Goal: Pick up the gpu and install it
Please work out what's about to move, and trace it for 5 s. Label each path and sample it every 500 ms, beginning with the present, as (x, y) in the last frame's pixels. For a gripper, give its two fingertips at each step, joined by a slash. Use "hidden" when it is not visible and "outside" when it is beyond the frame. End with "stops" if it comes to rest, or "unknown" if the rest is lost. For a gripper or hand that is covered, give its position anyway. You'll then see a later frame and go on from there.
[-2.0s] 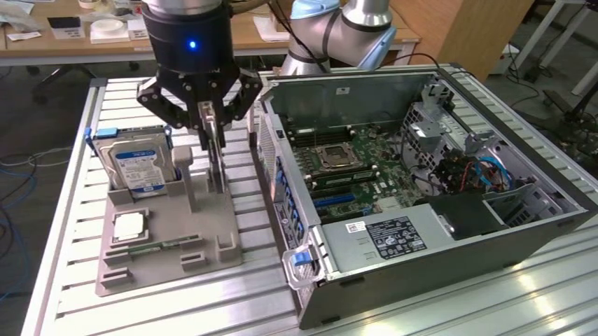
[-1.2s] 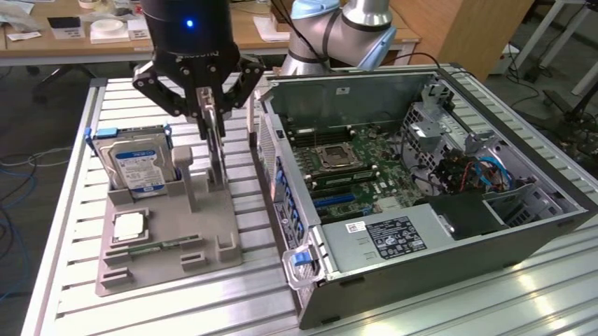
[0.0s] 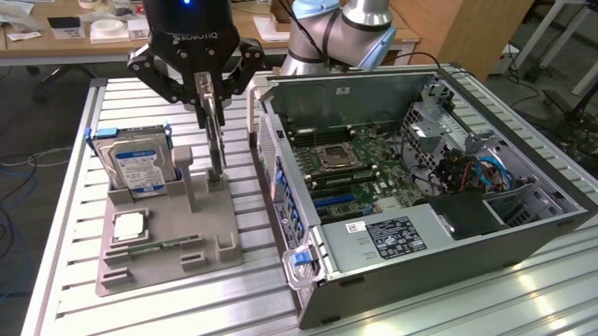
graphics card: (211, 127) (211, 126) (211, 126) (212, 125) (216, 123) (221, 120) (225, 118) (231, 117) (238, 115) (245, 114) (255, 113)
gripper: (219, 122)/(205, 124) (219, 121)/(205, 123) (219, 121)/(205, 123) (219, 121)/(205, 123) (223, 120)/(209, 122) (227, 118)/(213, 119) (230, 115)/(216, 117) (234, 113)/(220, 115) (241, 112)/(227, 114) (250, 111)/(236, 113) (260, 110)/(246, 111)

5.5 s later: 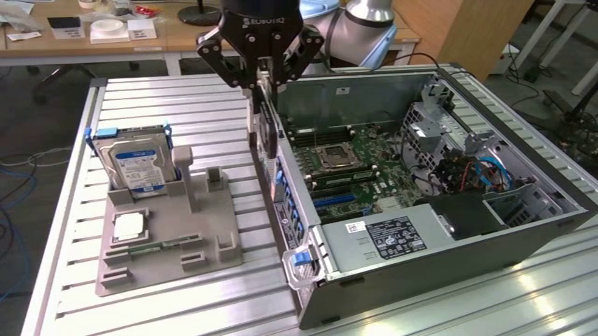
graphics card: (264, 112) (272, 111) (280, 111) (288, 110) (294, 109) (298, 109) (302, 108) (308, 107) (314, 106) (320, 106) (325, 105)
gripper: (269, 108)/(255, 110) (278, 107)/(264, 109) (285, 107)/(272, 108) (291, 106)/(279, 108) (297, 105)/(284, 107) (300, 104)/(288, 106) (305, 104)/(292, 105) (310, 103)/(298, 105) (317, 102)/(305, 104) (323, 102)/(311, 103) (328, 101)/(317, 103)

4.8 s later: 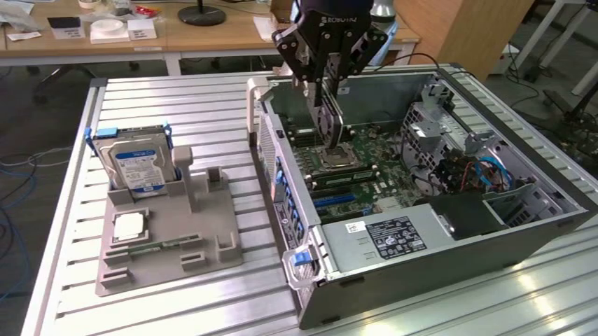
graphics card: (323, 105) (327, 105) (331, 105) (334, 104) (337, 104) (340, 103) (344, 102) (348, 102) (352, 101) (356, 101) (360, 100)
gripper: (327, 101)/(315, 103) (331, 101)/(319, 102) (334, 100)/(323, 102) (338, 100)/(326, 101) (341, 99)/(329, 101) (344, 98)/(333, 100) (348, 98)/(336, 99) (352, 97)/(341, 99) (357, 97)/(346, 98) (361, 96)/(350, 98) (364, 96)/(353, 97)

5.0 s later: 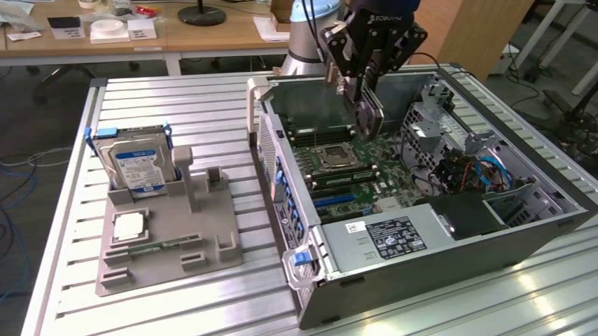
graphics card: (360, 100) (360, 100) (362, 100) (364, 99) (366, 98) (369, 98) (375, 97) (378, 96) (381, 96) stops
gripper: (364, 96)/(353, 97) (365, 96)/(354, 97) (366, 96)/(355, 97) (366, 95)/(355, 97) (368, 95)/(357, 97) (374, 95)/(364, 96) (380, 94)/(369, 96) (384, 94)/(373, 95) (388, 94)/(378, 95) stops

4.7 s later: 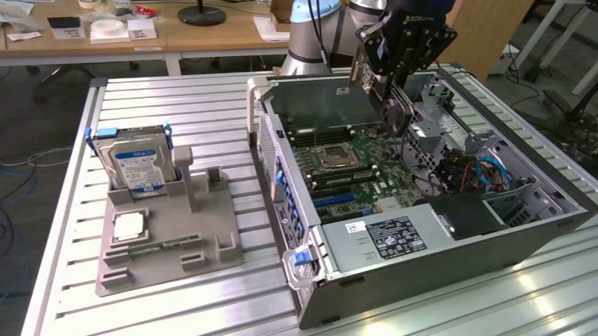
graphics card: (385, 95) (386, 95) (388, 95) (390, 94) (392, 94) (396, 93) (397, 93) (399, 93) (402, 92) (406, 91) (410, 91)
gripper: (392, 93)/(382, 94) (393, 93)/(383, 94) (394, 93)/(384, 94) (397, 92)/(387, 94) (400, 92)/(390, 93) (403, 91)/(393, 93) (405, 91)/(395, 92) (407, 91)/(397, 92) (408, 91)/(398, 92) (414, 90)/(404, 92) (419, 90)/(409, 91)

